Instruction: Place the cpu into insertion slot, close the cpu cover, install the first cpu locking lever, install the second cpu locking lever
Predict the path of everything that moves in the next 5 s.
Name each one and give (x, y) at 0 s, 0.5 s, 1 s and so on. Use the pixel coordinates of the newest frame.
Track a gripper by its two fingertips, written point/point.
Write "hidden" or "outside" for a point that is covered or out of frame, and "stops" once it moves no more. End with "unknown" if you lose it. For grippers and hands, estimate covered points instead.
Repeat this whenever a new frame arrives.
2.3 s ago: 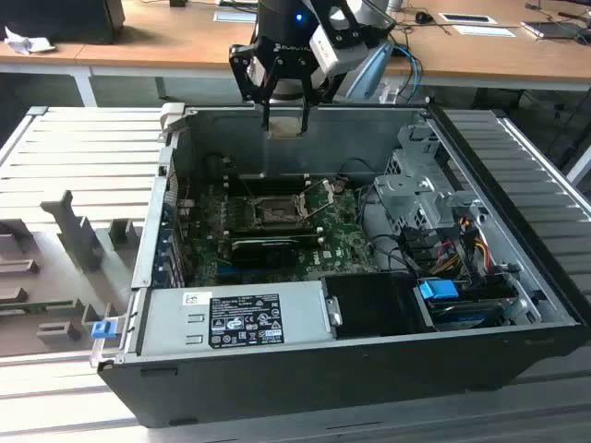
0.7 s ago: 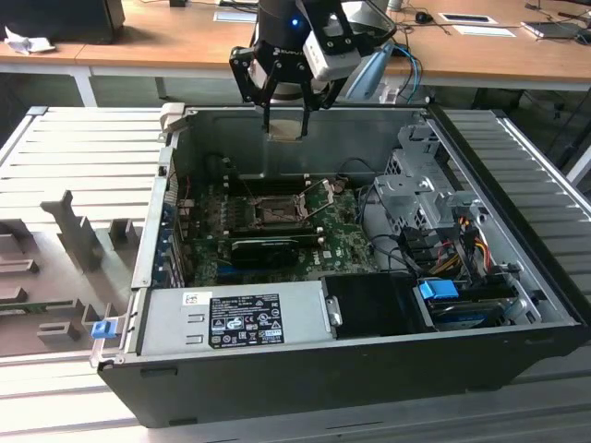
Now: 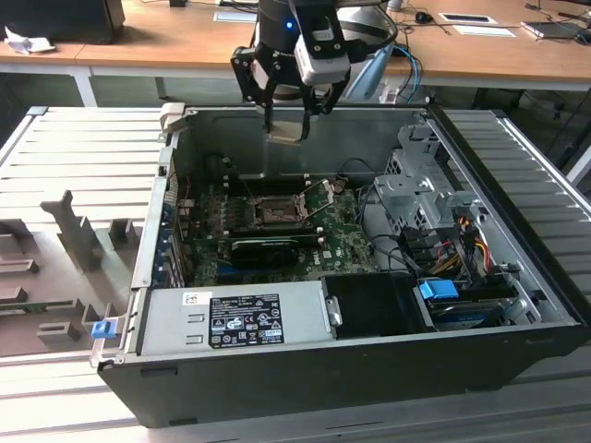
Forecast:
gripper: (306, 139)/(275, 133) (307, 141)/(277, 134) (307, 142)/(277, 133) (307, 143)/(278, 134) (307, 145)/(278, 136) (307, 146)/(278, 137) (306, 148)/(278, 139) (307, 149)/(278, 140) stops

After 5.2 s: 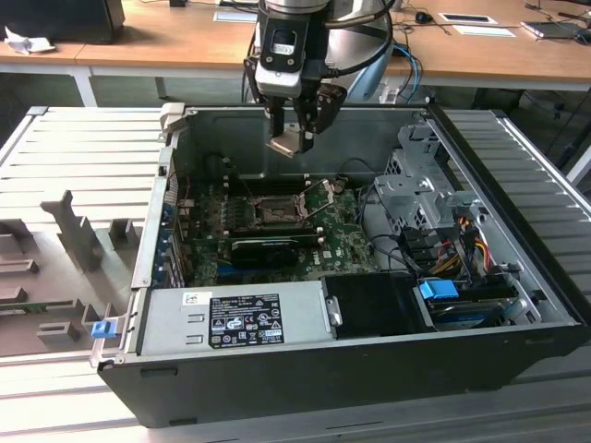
square silver CPU: (290, 142) (290, 143) (290, 145) (290, 146) (290, 148) (289, 150) (289, 152) (288, 156) (288, 160) (288, 163) (288, 166)
gripper: (307, 154)/(283, 140) (306, 156)/(284, 142) (306, 158)/(284, 143) (306, 158)/(285, 143) (306, 159)/(285, 144) (305, 162)/(286, 146) (303, 167)/(285, 151) (303, 170)/(286, 153) (302, 174)/(288, 156) (301, 176)/(289, 158) (300, 179)/(290, 161)

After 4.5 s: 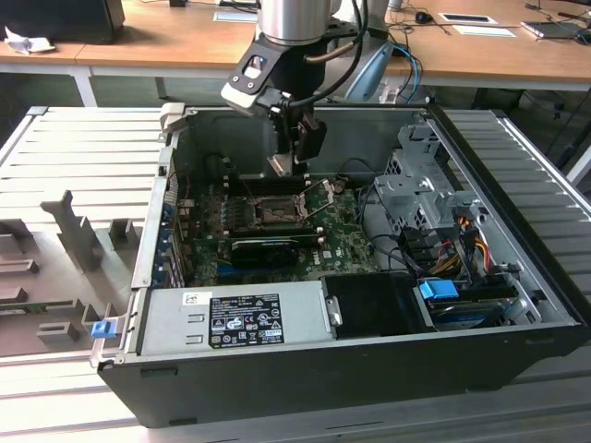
square silver CPU: (288, 163) (288, 166) (288, 169) (287, 171) (287, 174) (287, 176) (287, 178) stops
gripper: (301, 176)/(289, 158) (300, 179)/(290, 161) (299, 183)/(289, 164) (299, 185)/(289, 166) (299, 188)/(289, 169) (298, 190)/(289, 172) (297, 191)/(291, 172) stops

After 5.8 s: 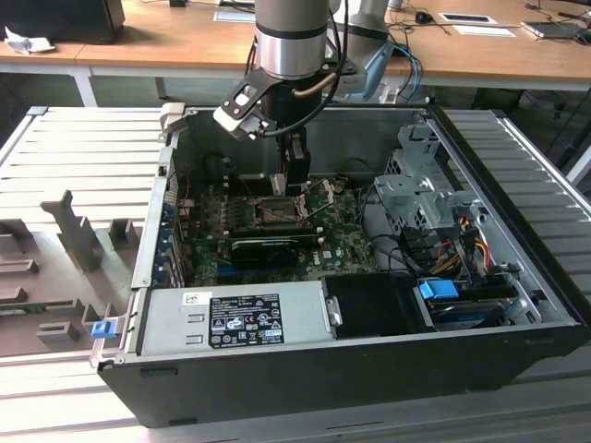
square silver CPU: (286, 184) (286, 185) (286, 187) (286, 189) (286, 190) (286, 192) (286, 194) (286, 196) (286, 197) stops
gripper: (296, 197)/(292, 178) (296, 199)/(292, 179) (295, 200)/(291, 181) (295, 202)/(291, 183) (295, 204)/(291, 184) (295, 205)/(291, 186) (294, 207)/(291, 188) (294, 209)/(291, 190) (294, 210)/(291, 191) (294, 212)/(290, 193) (293, 215)/(290, 196)

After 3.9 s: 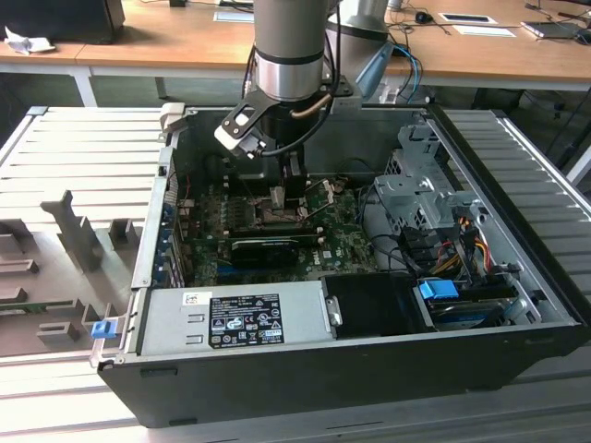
square silver CPU: (286, 197) (286, 200) (285, 201) (284, 200) (284, 201) (284, 202) (283, 203) (281, 205) (280, 207) stops
gripper: (294, 210)/(291, 191) (294, 212)/(291, 192) (293, 215)/(290, 196) (292, 213)/(289, 194) (292, 214)/(290, 195) (291, 214)/(290, 196) (287, 215)/(285, 196) (285, 218)/(282, 199) stops

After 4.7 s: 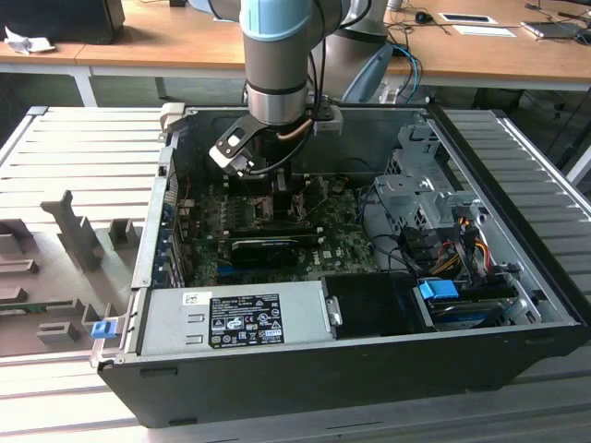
gripper: (284, 219)/(281, 201) (283, 220)/(281, 202) (283, 222)/(281, 204) (283, 221)/(281, 203) (283, 222)/(281, 204) (283, 223)/(282, 204) (283, 223)/(282, 202) (283, 220)/(282, 199) (283, 216)/(282, 201) (283, 207)/(283, 206) (283, 206)/(283, 206)

